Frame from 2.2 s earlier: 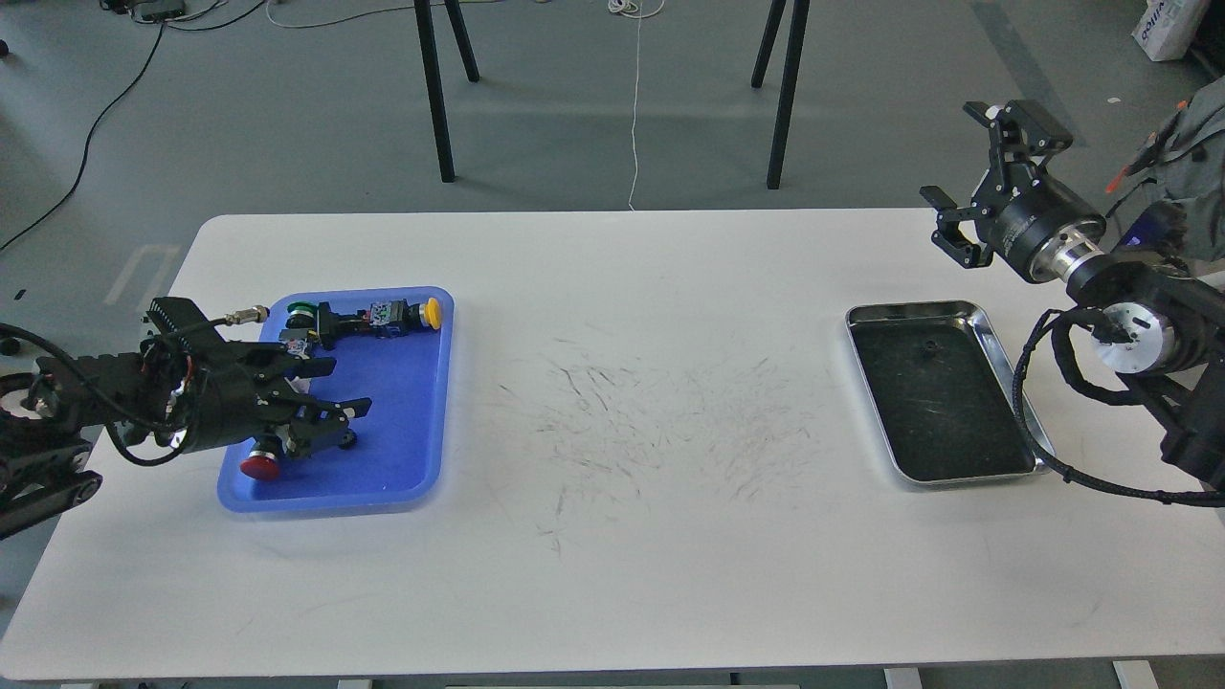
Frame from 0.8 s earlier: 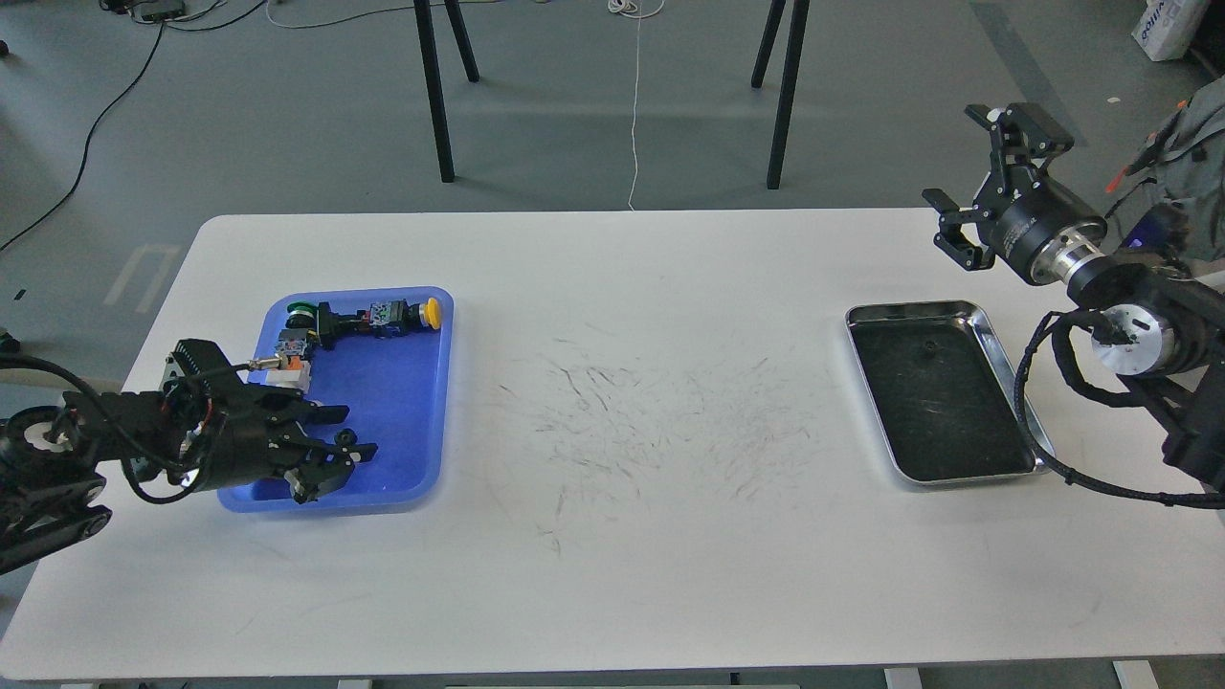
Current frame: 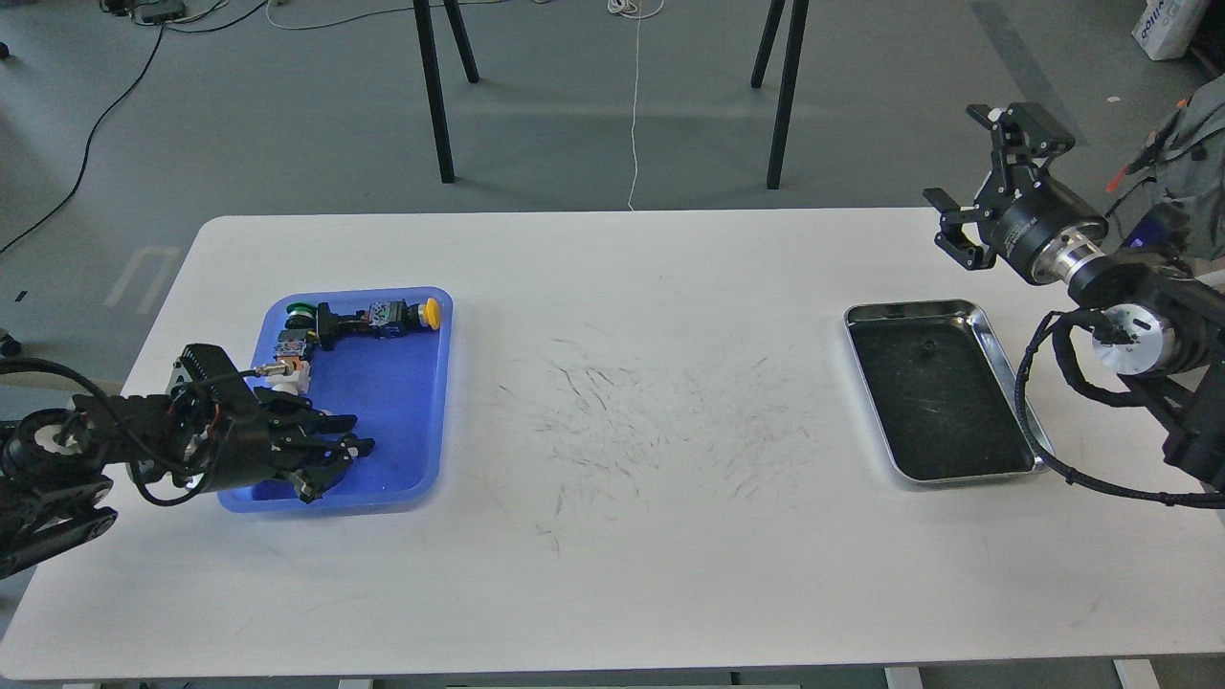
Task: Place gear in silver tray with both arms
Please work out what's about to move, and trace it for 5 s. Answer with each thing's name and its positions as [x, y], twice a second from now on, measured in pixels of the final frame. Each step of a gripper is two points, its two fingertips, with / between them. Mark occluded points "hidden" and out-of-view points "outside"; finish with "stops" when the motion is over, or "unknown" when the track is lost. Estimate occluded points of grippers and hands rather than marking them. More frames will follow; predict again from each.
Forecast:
small black gear: [346, 440] [346, 440] [346, 442] [351, 445] [348, 418] [365, 339] [445, 263] [567, 282] [652, 358] [675, 413] [681, 430]
robot's left gripper: [363, 449]/[351, 432] [358, 459]/[342, 436] [351, 468]/[335, 445] [345, 464]/[338, 453] [349, 421]/[341, 409] [363, 344]/[353, 332] [457, 244]/[445, 237] [586, 265]/[574, 259] [657, 355]/[645, 346] [678, 424]/[668, 413] [682, 424]/[671, 412]

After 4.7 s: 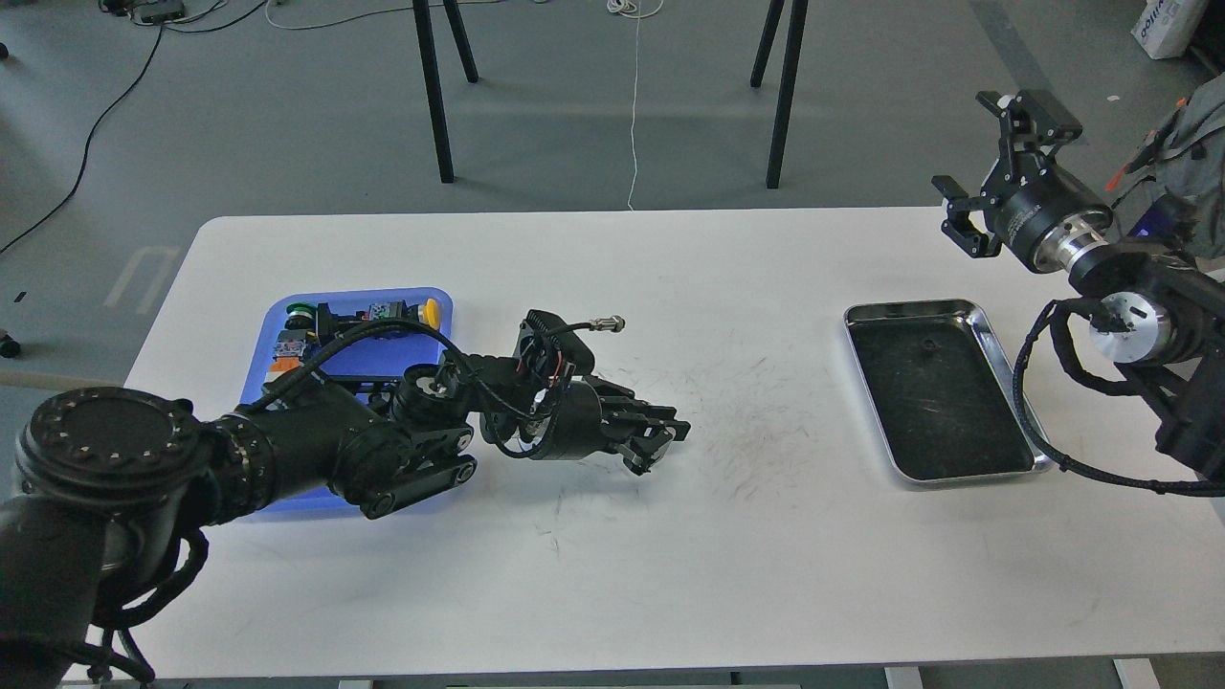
robot's left gripper: [682, 429]/[671, 417] [683, 431]/[673, 418] [662, 417]/[652, 405] [671, 411]/[659, 400] [672, 415]/[660, 404] [675, 438]/[656, 421] [683, 436]/[649, 406] [746, 231]/[692, 219] [657, 32]/[611, 76] [649, 48]/[605, 91] [639, 59]/[598, 105]
robot's right gripper: [979, 98]/[936, 175] [975, 91]/[931, 168] [975, 92]/[931, 169] [975, 92]/[931, 169] [975, 96]/[932, 172] [971, 97]/[927, 173] [971, 98]/[927, 173] [960, 104]/[919, 180] [754, 229]/[788, 269] [689, 423]/[725, 366] [679, 442]/[709, 377]

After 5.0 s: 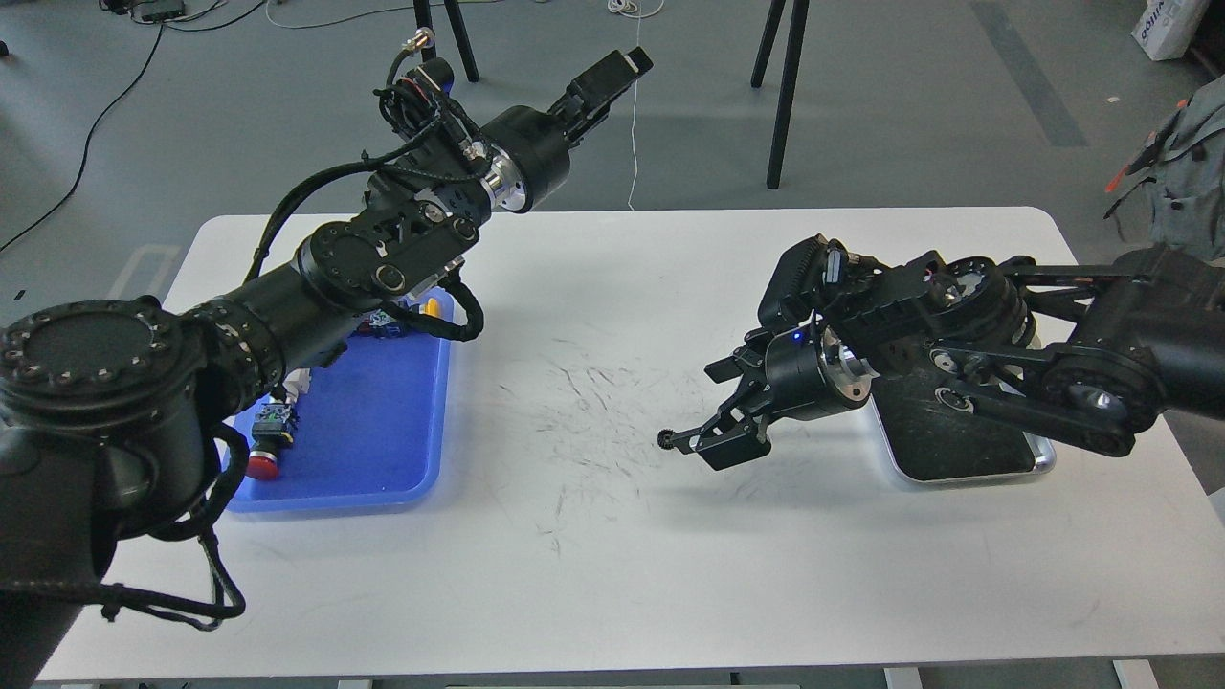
small black gear: [666, 438] [666, 438] [666, 438] [666, 438] [666, 438] [677, 424] [696, 393] [746, 355] [879, 331] [958, 377] [973, 419]
robot's left gripper: [639, 60]/[598, 105] [634, 61]/[593, 106] [632, 69]/[591, 113] [631, 70]/[591, 115] [631, 74]/[590, 118] [629, 82]/[589, 125] stops
robot's right gripper: [681, 447]/[711, 382] [650, 458]/[680, 396] [627, 460]/[660, 401] [647, 468]/[672, 421] [664, 470]/[677, 443] [659, 462]/[668, 446] [649, 429]/[655, 417] [751, 367]/[759, 357] [877, 339]/[886, 330] [960, 391]/[970, 383] [979, 430]/[988, 422]

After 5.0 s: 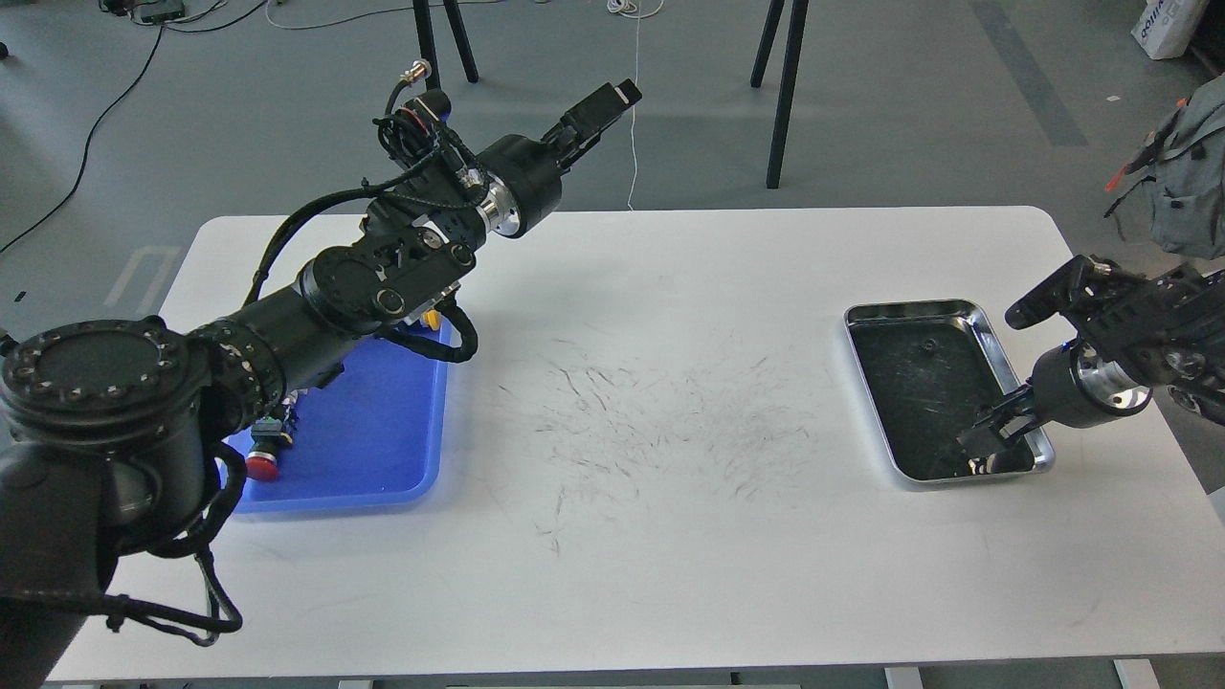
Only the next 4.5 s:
robot's left gripper: [628, 91]/[587, 133] [626, 99]/[585, 140] [625, 102]/[585, 143] [625, 102]/[585, 143] [627, 101]/[587, 142] [628, 98]/[588, 140] [626, 100]/[587, 143] [619, 70]/[588, 126] [557, 42]/[549, 112] [508, 33]/[512, 107]
robot's right gripper: [978, 430]/[988, 422] [964, 424]/[975, 416] [948, 428]/[963, 417] [945, 431]/[975, 410] [936, 410]/[991, 374] [913, 294]/[976, 291] [862, 152]/[890, 206] [880, 79]/[867, 153] [868, 92]/[843, 164] [900, 97]/[873, 168]

